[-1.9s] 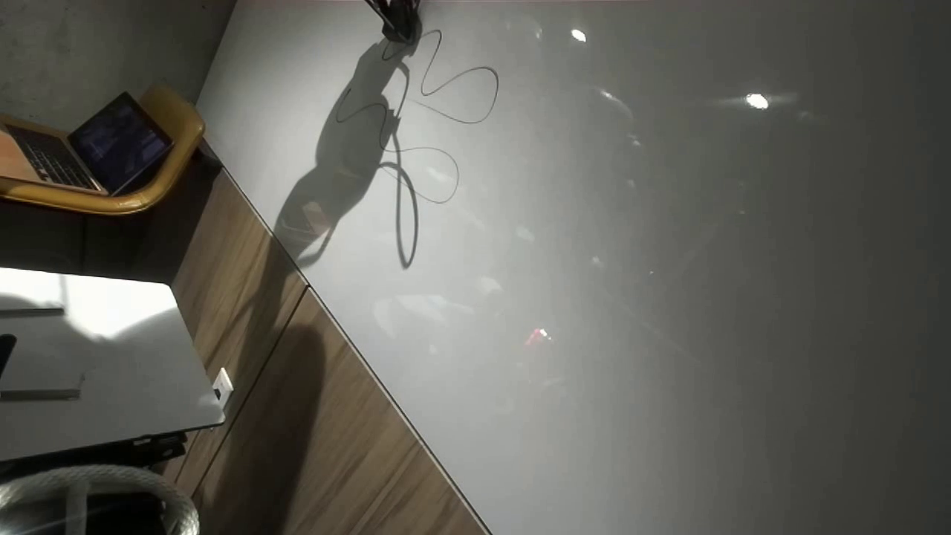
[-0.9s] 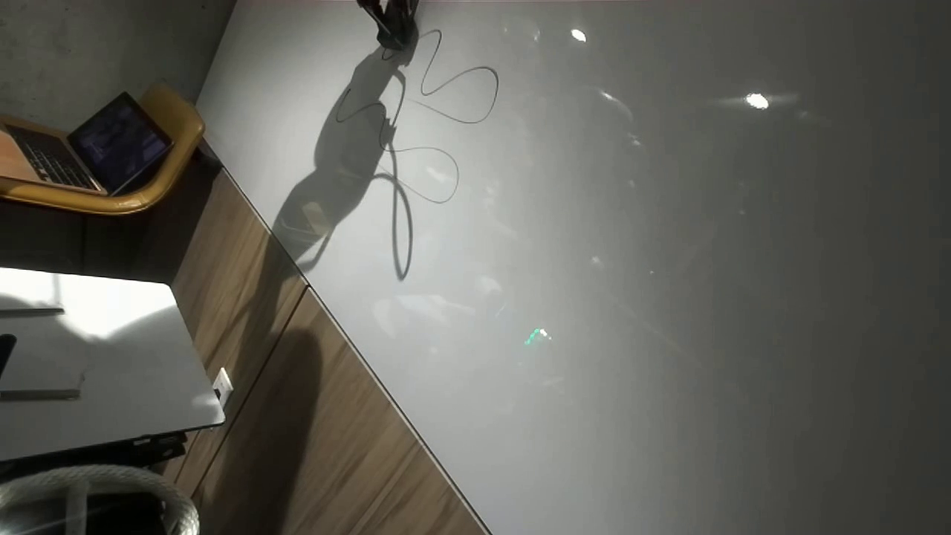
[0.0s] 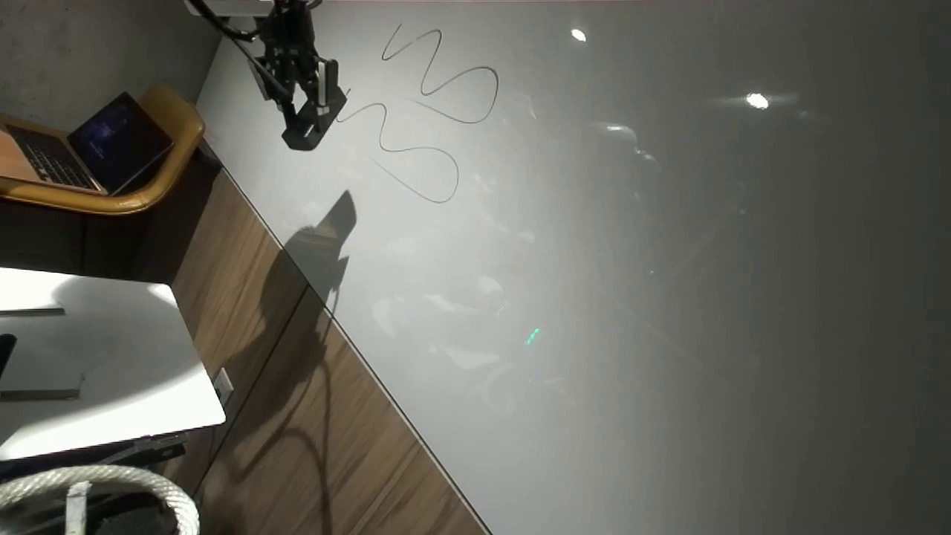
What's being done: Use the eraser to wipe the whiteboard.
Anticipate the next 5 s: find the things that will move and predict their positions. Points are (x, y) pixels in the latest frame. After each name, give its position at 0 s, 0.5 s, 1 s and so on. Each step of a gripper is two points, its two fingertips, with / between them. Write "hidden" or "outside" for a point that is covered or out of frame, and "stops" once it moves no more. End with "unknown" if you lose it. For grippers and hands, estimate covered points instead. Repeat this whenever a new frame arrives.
black whiteboard eraser: (315, 117) (388, 67) (418, 71) (446, 79) (474, 93) (478, 103) (442, 101) (406, 83) (378, 51) (373, 40) (399, 40)
gripper: (322, 130)/(297, 128) (405, 75)/(381, 79) (430, 83)/(407, 86) (453, 82)/(430, 86) (498, 111)/(473, 114) (501, 116)/(476, 118) (455, 116)/(432, 117) (423, 98)/(401, 100) (392, 59)/(372, 61) (386, 49)/(365, 51) (410, 47)/(389, 48)

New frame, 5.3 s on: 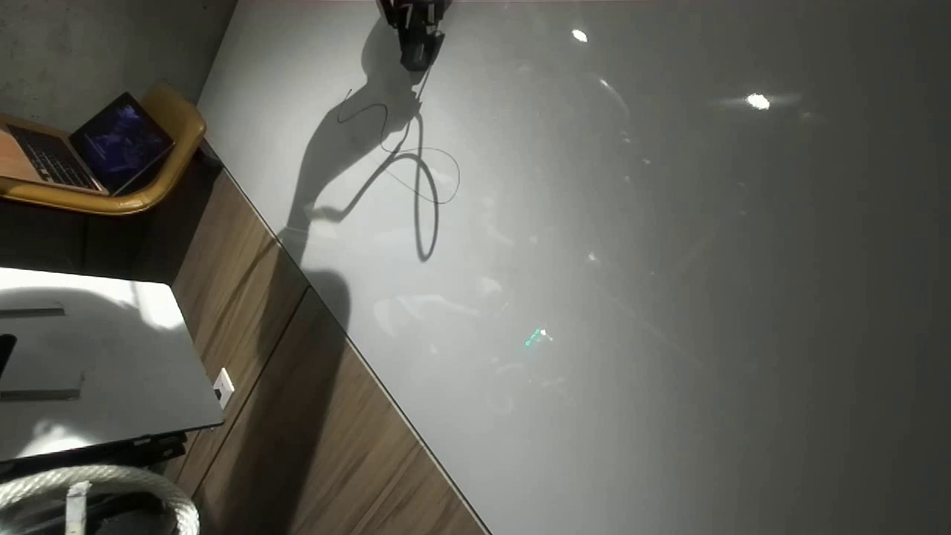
black whiteboard eraser: (416, 42) (445, 65) (478, 158) (485, 191) (449, 155) (421, 132) (385, 112) (341, 94) (331, 98) (332, 111) (349, 135)
gripper: (431, 51)/(410, 52) (460, 79)/(438, 79) (489, 180)/(465, 177) (513, 223)/(487, 217) (462, 175)/(439, 170) (430, 151)/(408, 146) (392, 131)/(371, 125) (345, 111)/(325, 105) (333, 118)/(312, 111) (337, 120)/(316, 115) (358, 150)/(336, 148)

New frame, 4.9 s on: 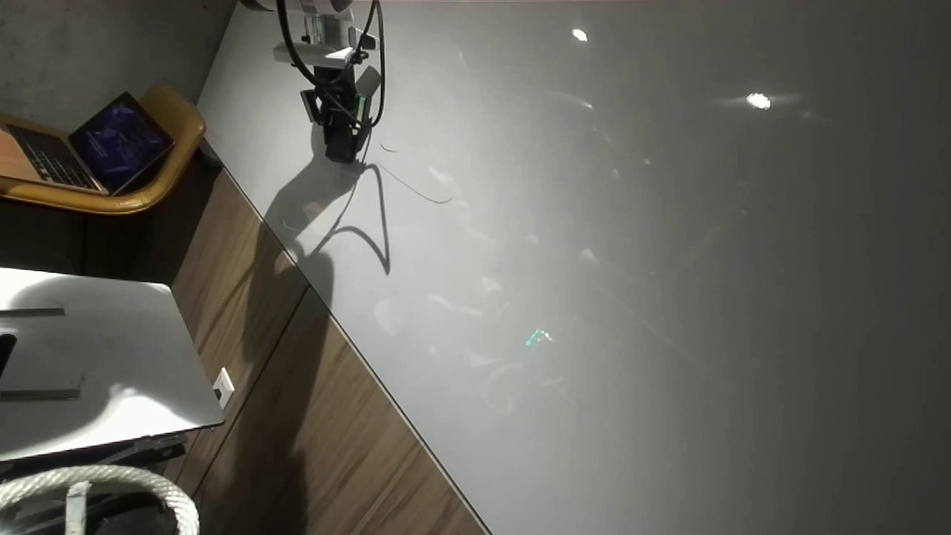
black whiteboard eraser: (343, 131) (389, 160) (434, 176) (480, 187) (423, 145) (389, 111) (379, 126) (355, 121) (352, 108) (391, 123) (327, 113)
gripper: (354, 147)/(332, 144) (397, 174)/(376, 175) (481, 217)/(458, 220) (536, 232)/(509, 234) (425, 157)/(403, 155) (405, 125)/(382, 124) (397, 143)/(375, 143) (359, 135)/(337, 134) (368, 123)/(347, 122) (410, 140)/(387, 139) (338, 127)/(313, 118)

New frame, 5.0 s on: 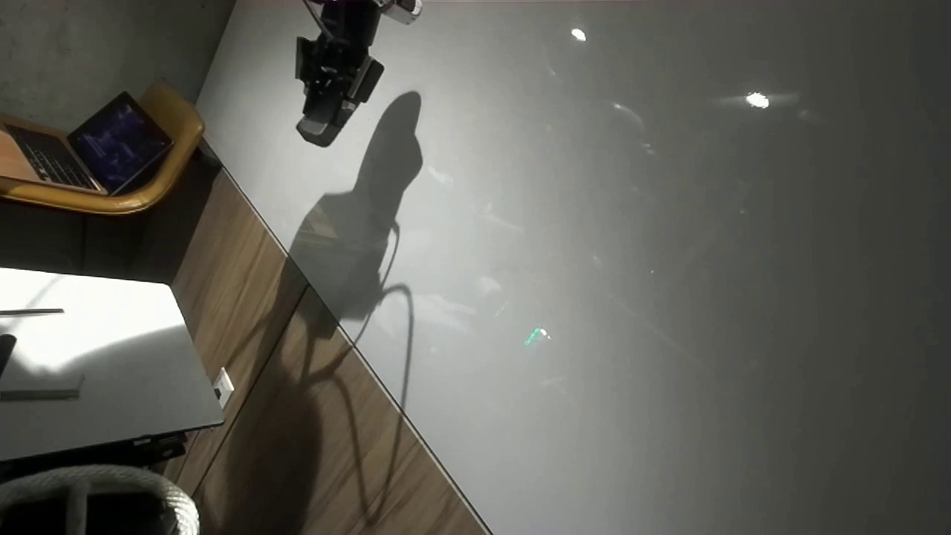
black whiteboard eraser: (327, 113) (273, 185) (240, 242) (213, 267) (184, 290) (165, 308) (157, 323) (159, 327) (168, 333) stops
gripper: (338, 127)/(313, 118) (274, 196)/(251, 181) (240, 263)/(222, 243) (210, 282)/(196, 260) (174, 307)/(162, 283) (150, 324)/(140, 299) (146, 338)/(136, 313) (147, 344)/(137, 317) (168, 348)/(152, 306) (196, 338)/(176, 298) (258, 277)/(229, 244)

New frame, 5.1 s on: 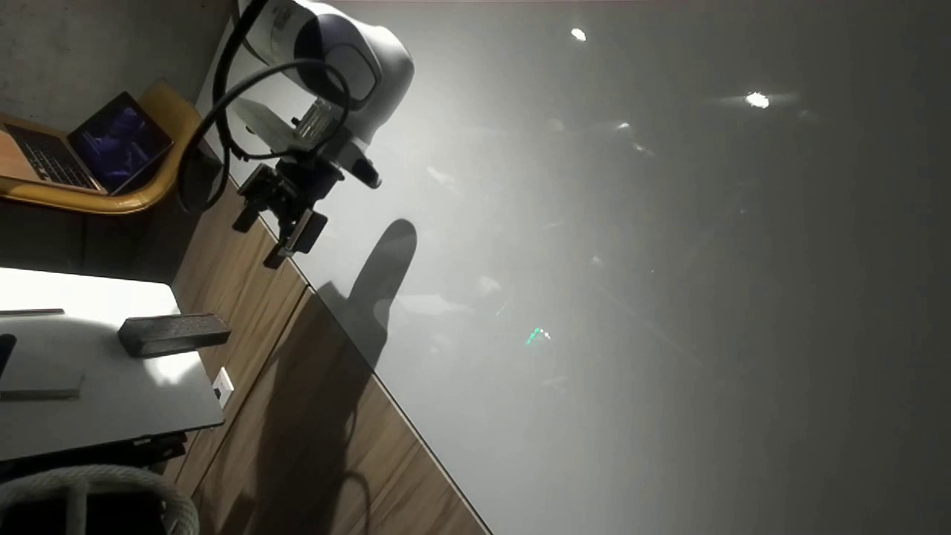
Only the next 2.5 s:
gripper: (269, 267)/(240, 234) (323, 199)/(290, 170) (312, 189)/(280, 160) stops

